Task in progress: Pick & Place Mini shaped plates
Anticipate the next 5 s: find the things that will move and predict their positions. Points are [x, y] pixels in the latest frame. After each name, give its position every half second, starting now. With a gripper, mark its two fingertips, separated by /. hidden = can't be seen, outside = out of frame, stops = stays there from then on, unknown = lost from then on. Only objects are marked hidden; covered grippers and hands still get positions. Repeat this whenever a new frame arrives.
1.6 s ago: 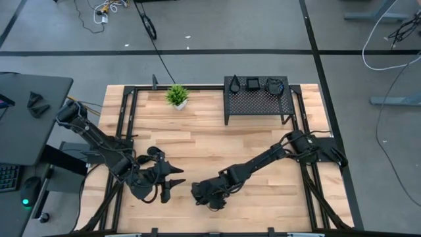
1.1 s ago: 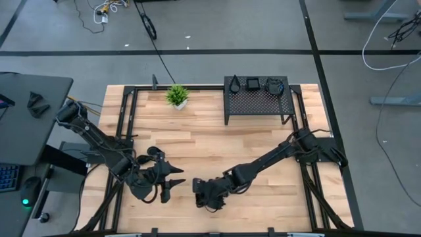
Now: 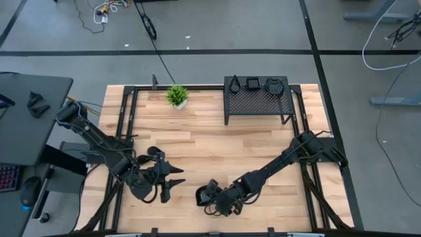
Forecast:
black rounded mini plate: [205, 196] [217, 175] [230, 155] hidden hidden hidden hidden [273, 90] stops
robot's left gripper: [184, 171]/[185, 180] [184, 171]/[185, 179] [184, 171]/[185, 179] [187, 162]/[189, 171] [188, 159]/[191, 167] [188, 159]/[191, 167] [188, 159]/[191, 167] [188, 159]/[191, 167] [188, 159]/[190, 167] [188, 159]/[190, 167] [181, 168]/[183, 176]
robot's right gripper: [215, 203]/[212, 200] [211, 199]/[211, 199] [233, 172]/[233, 171] [257, 131]/[257, 131] [268, 97]/[269, 97] [268, 90]/[268, 90] [270, 89]/[270, 89] [269, 90]/[271, 89] [267, 91]/[272, 88] [265, 91]/[267, 90] [252, 97]/[252, 97]

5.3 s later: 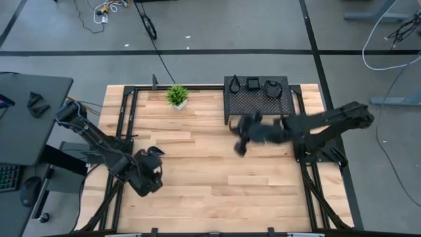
black teardrop mini plate: [155, 152] [155, 152] [155, 152] [155, 152] hidden [155, 152] [155, 152] hidden hidden hidden [194, 180]
robot's left gripper: [159, 166]/[163, 173] [155, 156]/[158, 162] [158, 152]/[159, 155] [159, 154]/[159, 154] [160, 160]/[160, 161] [155, 153]/[156, 159] [157, 153]/[157, 155] [157, 155]/[157, 157] [158, 154]/[158, 156] [169, 158]/[169, 158] [197, 189]/[196, 189]
robot's right gripper: [231, 127]/[232, 127] [223, 178]/[223, 178] [225, 180]/[225, 180] [225, 180]/[225, 180] [225, 180]/[225, 180] [225, 180]/[225, 180] [225, 180]/[225, 180] [225, 180]/[225, 180] [226, 180]/[226, 180] [226, 180]/[226, 180] [224, 185]/[224, 183]

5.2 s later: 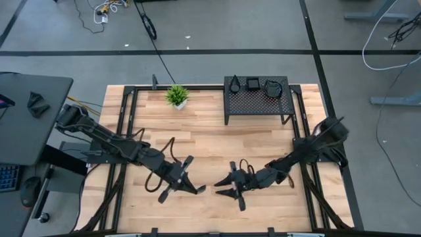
black teardrop mini plate: [201, 190] [202, 190] [203, 190] [206, 184] [218, 176] [240, 161] [235, 163] [232, 164] stops
robot's left gripper: [197, 193]/[197, 193] [198, 194]/[198, 194] [198, 193]/[198, 194] [199, 192]/[198, 194] [200, 179]/[195, 186] [195, 166]/[194, 173] [192, 170]/[191, 176] stops
robot's right gripper: [216, 192]/[215, 186] [201, 198]/[199, 185] [200, 194]/[199, 188] [200, 194]/[200, 192] [217, 185]/[217, 184] [245, 171]/[245, 171] [240, 174]/[241, 173] [234, 177]/[234, 176] [238, 169]/[238, 168] [239, 170]/[239, 166] [241, 178]/[241, 169]

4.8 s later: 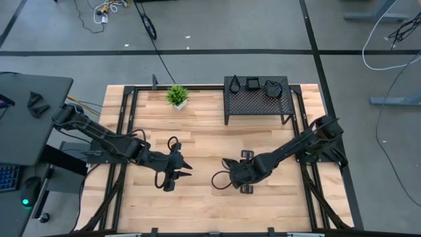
black teardrop mini plate: [231, 163] [231, 162] [231, 162] [231, 149] [232, 125] [236, 90] [234, 85] stops
robot's right gripper: [240, 175]/[240, 168] [237, 167]/[240, 159] [231, 162]/[233, 157] [232, 163]/[232, 163] [227, 144]/[227, 144] [241, 88]/[241, 88] [240, 83]/[240, 83] [238, 84]/[239, 84] [238, 83]/[241, 82] [239, 86]/[240, 86] [239, 82]/[240, 82]

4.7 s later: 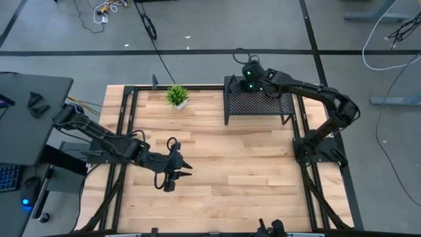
robot's left gripper: [192, 168]/[192, 174] [184, 173]/[183, 178] [148, 183]/[148, 185] [141, 162]/[144, 167] [144, 156]/[145, 161] [145, 154]/[145, 156] [149, 156]/[149, 159] [149, 164]/[149, 164] [154, 161]/[154, 162] [151, 154]/[147, 158] [150, 157]/[146, 159]
robot's right gripper: [238, 86]/[239, 85] [234, 90]/[234, 90] [219, 168]/[219, 168] [218, 182]/[218, 182] stops

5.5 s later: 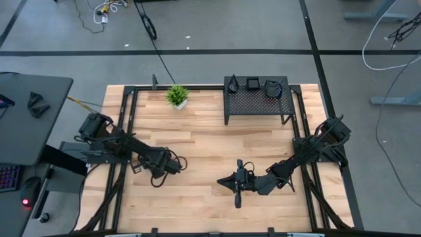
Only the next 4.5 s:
black teardrop mini plate: [147, 158] [151, 161] [175, 163] [204, 158] [208, 151] [209, 145] [210, 142] [213, 143] [220, 153] [229, 129]
robot's left gripper: [150, 159]/[146, 161] [149, 161]/[149, 161] [171, 161]/[171, 161] [207, 157]/[207, 157] [206, 146]/[206, 146] [205, 139]/[206, 139] [208, 141]/[208, 141] [209, 142]/[210, 144] [204, 141]/[207, 146] [191, 144]/[194, 149]
robot's right gripper: [217, 182]/[217, 181] [217, 182]/[217, 181] [219, 181]/[219, 181] [213, 162]/[214, 160] [213, 152]/[216, 148] [211, 143]/[215, 138] [212, 141]/[214, 137] [214, 139]/[215, 139] [221, 148]/[221, 148] [229, 133]/[229, 133]

